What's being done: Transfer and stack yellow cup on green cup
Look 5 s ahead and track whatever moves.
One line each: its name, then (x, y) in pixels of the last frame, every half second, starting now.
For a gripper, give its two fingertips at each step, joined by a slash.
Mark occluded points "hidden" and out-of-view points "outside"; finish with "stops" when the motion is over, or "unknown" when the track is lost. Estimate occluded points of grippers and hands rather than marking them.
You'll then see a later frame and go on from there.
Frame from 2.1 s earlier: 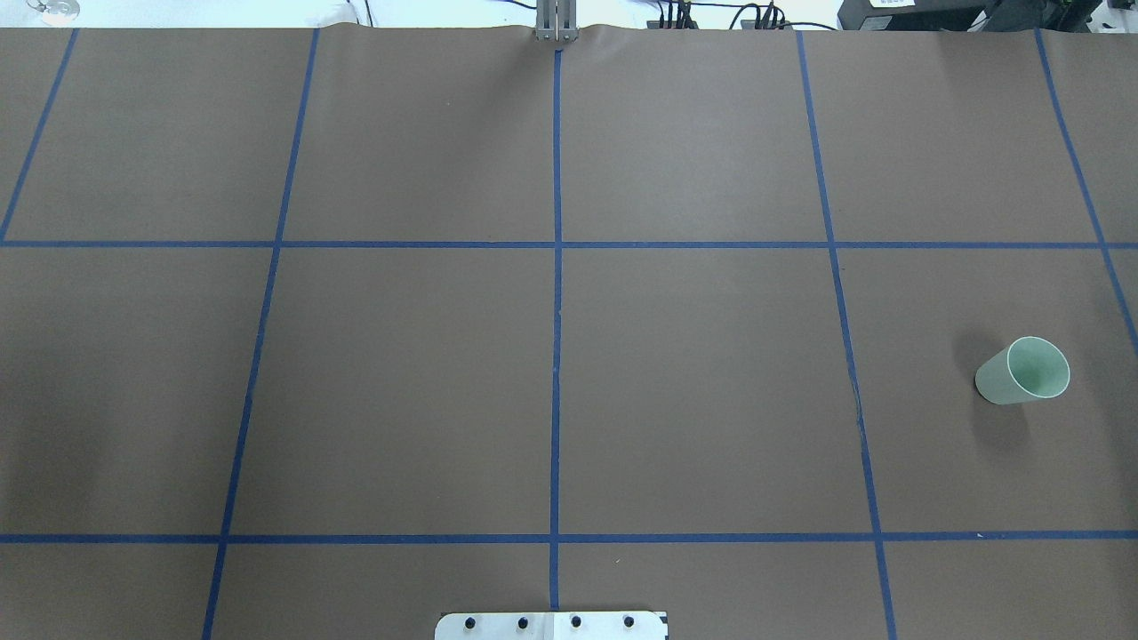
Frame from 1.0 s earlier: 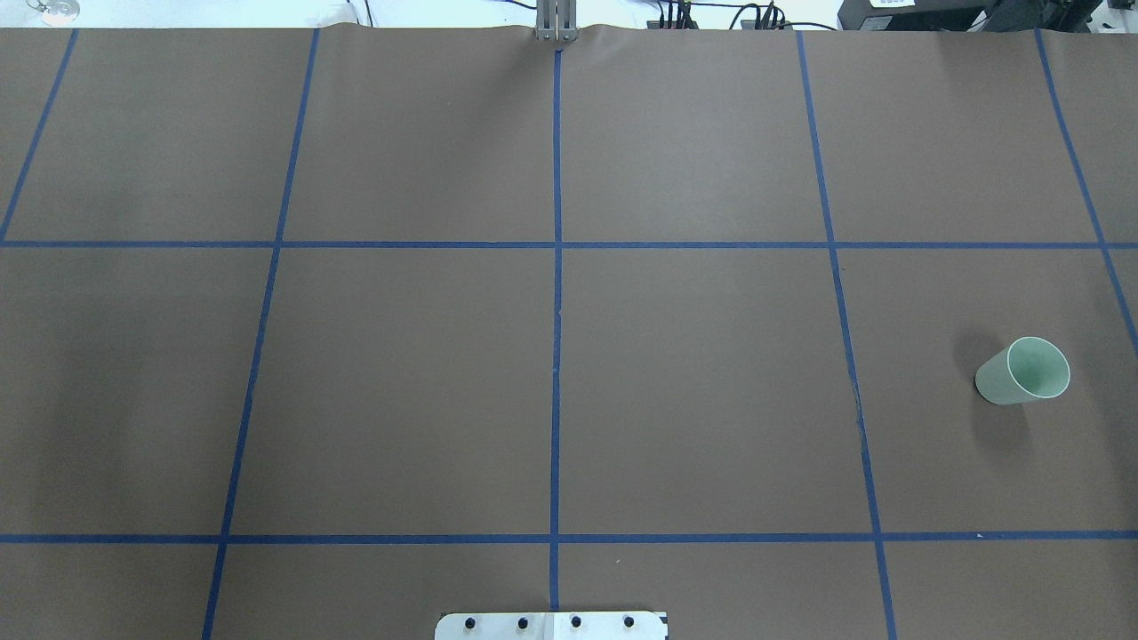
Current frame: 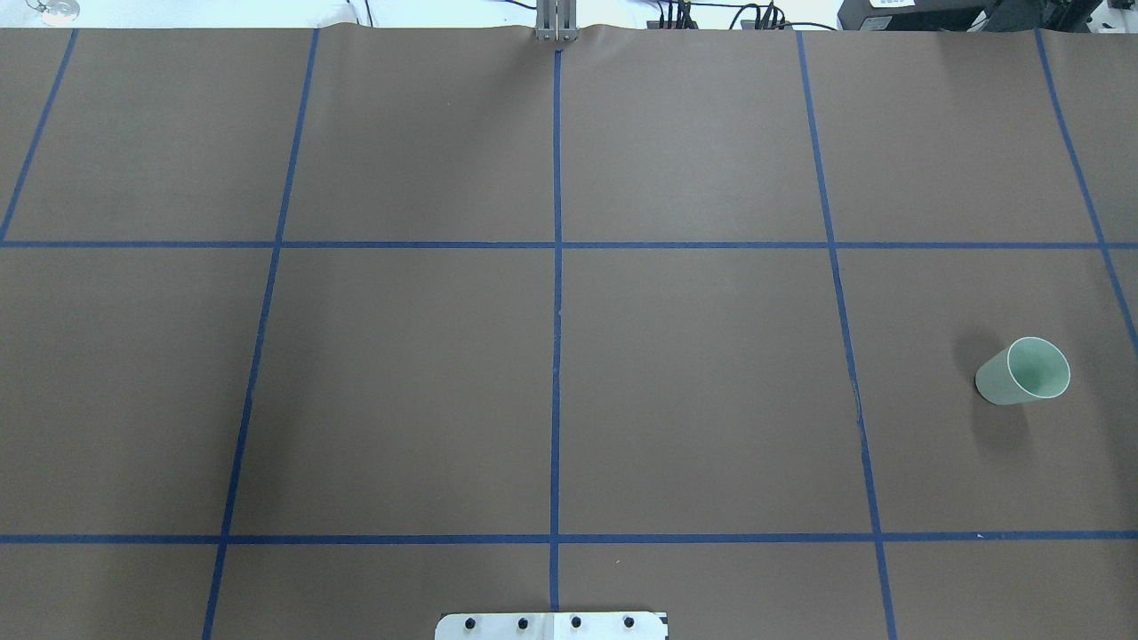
yellow cup: hidden (75, 49) (228, 62) (381, 133) (530, 239) (578, 279) (570, 279) (564, 276) stops
robot's left gripper: outside (53, 14)/(101, 35) (256, 48)/(294, 78) (392, 122)/(424, 161) (542, 229)/(565, 281) (581, 257)/(595, 317) (575, 259)/(587, 319) (569, 256)/(582, 314) stops
robot's right gripper: outside outside outside outside (1112, 133)/outside (951, 149)/(990, 108) (771, 195)/(821, 173) (643, 220)/(717, 232) (597, 223)/(679, 242) (574, 257)/(657, 263) (567, 277)/(648, 281)

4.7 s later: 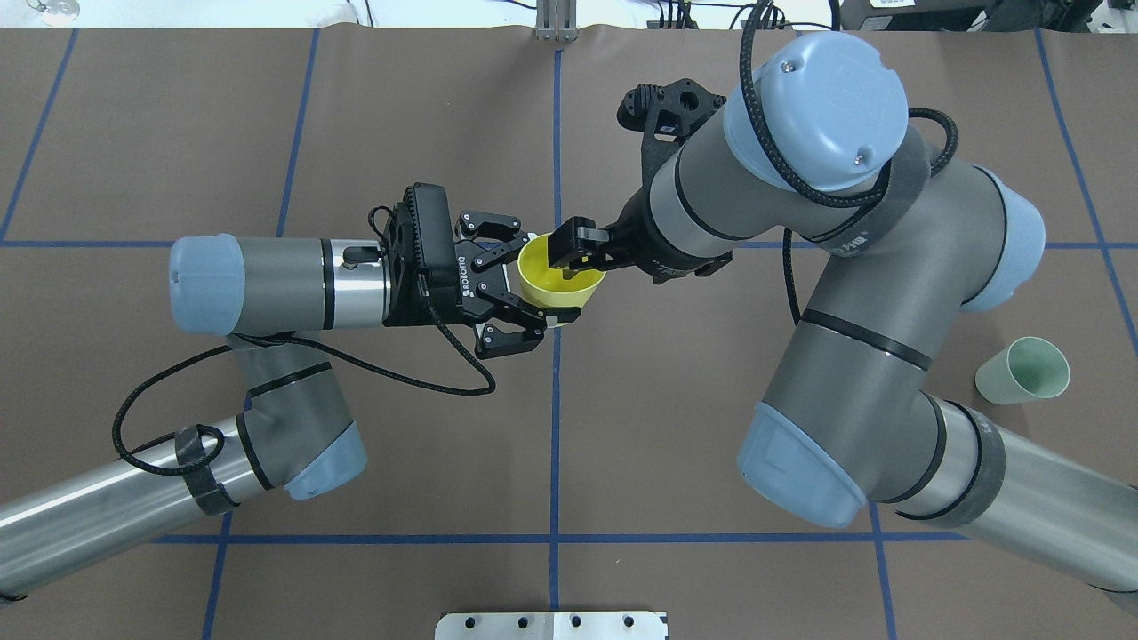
robot's right gripper: (570, 268)/(653, 272) (566, 285)/(647, 288) (569, 285)/(653, 285) (557, 256)/(642, 258) (557, 255)/(639, 258) (555, 272)/(629, 270) (555, 277)/(624, 275) (574, 280)/(597, 279) (574, 279)/(595, 279) (582, 278)/(586, 277) (581, 277)/(586, 277)

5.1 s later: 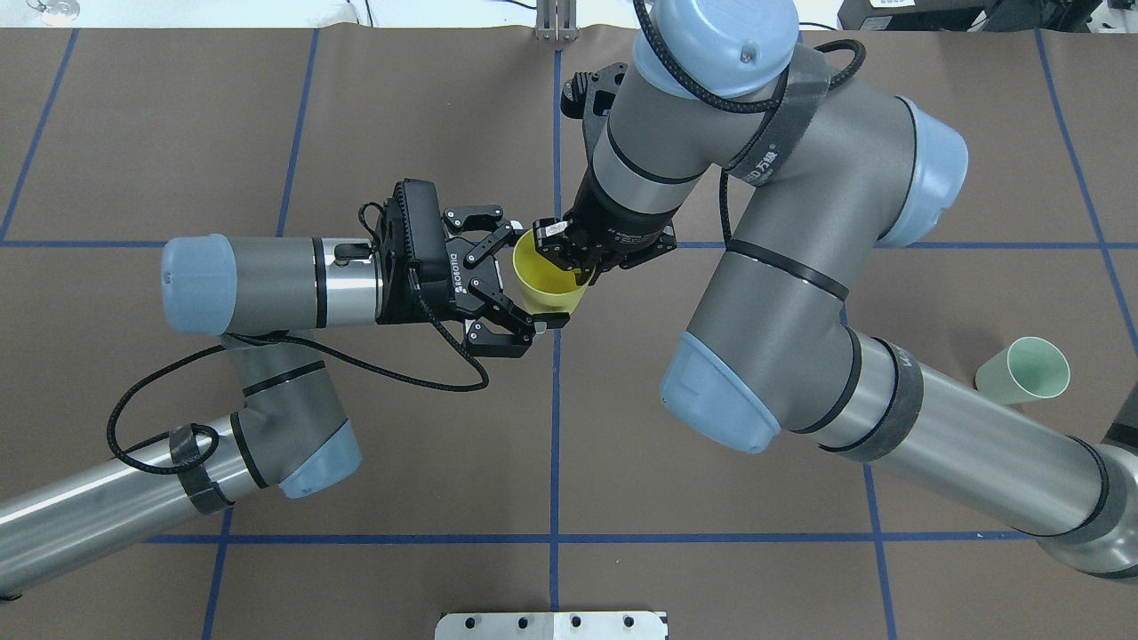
yellow cup: (555, 270) (585, 245) (667, 189) (764, 146) (837, 164) (898, 183) (958, 214) (1003, 268) (1033, 319) (1054, 328) (1065, 333)
robot's left gripper: (550, 242)/(568, 318) (549, 241)/(567, 317) (528, 208)/(554, 279) (402, 119)/(440, 174) (144, 62)/(188, 103) outside outside outside outside stops
robot's right gripper: (582, 276)/(586, 276) (607, 253)/(611, 253) (692, 191)/(696, 191) (790, 152)/(794, 152) (860, 170)/(864, 170) (916, 187)/(920, 187) (978, 218)/(982, 218) (1039, 290)/(1042, 289) (1049, 320)/(1052, 319) (1069, 328)/(1072, 328) (1081, 336)/(1084, 336)

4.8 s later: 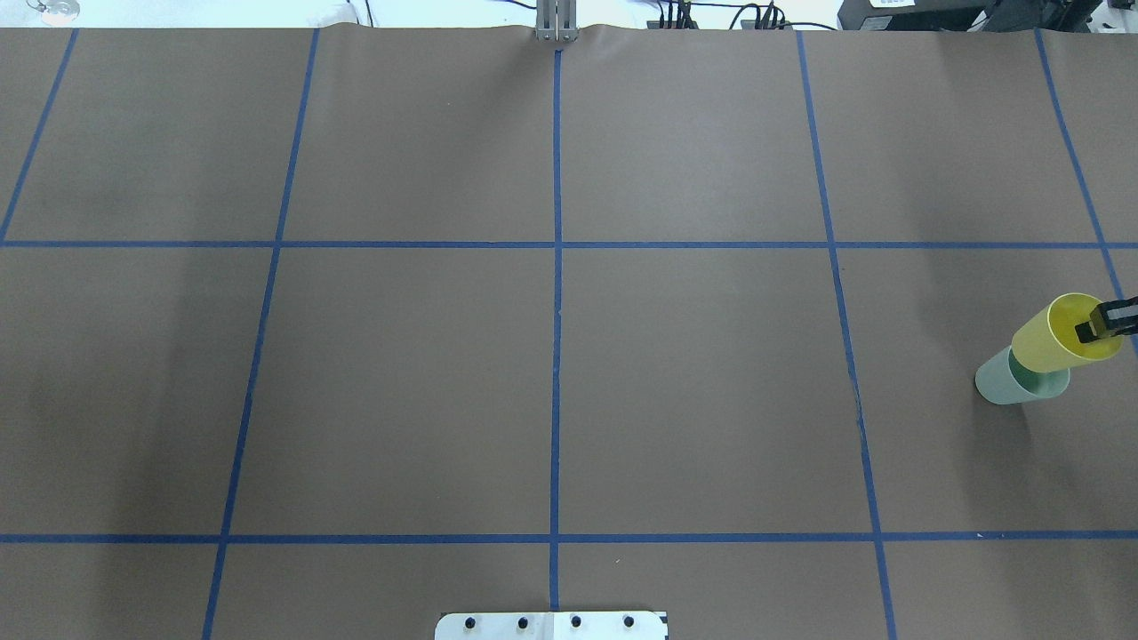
yellow cup: (1065, 332) (1066, 335) (1069, 338) (1070, 340) (1062, 343) (1035, 364) stops
robot's right gripper: (1081, 335)/(1084, 334) (1081, 336)/(1085, 336) (1085, 340)/(1088, 339) (1085, 341)/(1088, 341) (1080, 342)/(1084, 341) (1073, 346)/(1082, 345) (1064, 345)/(1086, 342) (1074, 326)/(1136, 318) outside outside outside

